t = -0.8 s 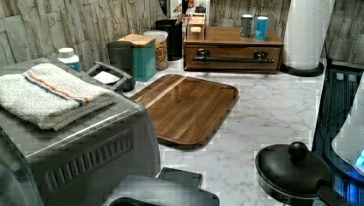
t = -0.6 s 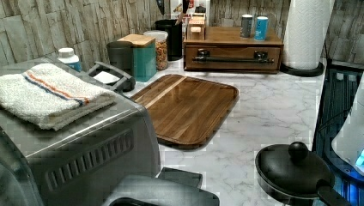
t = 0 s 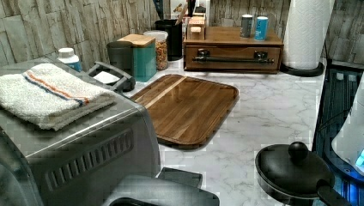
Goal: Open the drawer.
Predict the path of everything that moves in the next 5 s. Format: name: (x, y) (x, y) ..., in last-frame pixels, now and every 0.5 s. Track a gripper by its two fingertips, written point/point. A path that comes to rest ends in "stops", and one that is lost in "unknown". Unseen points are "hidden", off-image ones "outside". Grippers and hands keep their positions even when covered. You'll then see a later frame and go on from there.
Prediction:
black robot gripper: (162, 19)/(191, 16) (187, 29)/(200, 20) (208, 35)/(229, 20) (222, 36)/(251, 20) (224, 48)/(253, 33) (222, 55)/(251, 41) (220, 56)/(249, 44) (226, 65)/(255, 53) (231, 71)/(258, 60) (228, 74)/(256, 64) (230, 75)/(258, 63)

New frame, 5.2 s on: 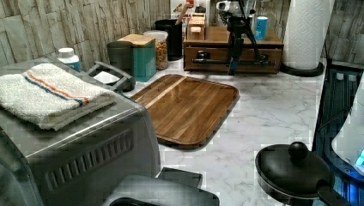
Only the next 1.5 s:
wooden drawer with black handle: (233, 59) (234, 62) (235, 66) (236, 69)
black robot gripper: (231, 75)/(259, 62) (231, 80)/(260, 68) (231, 88)/(260, 76) (229, 92)/(258, 79)

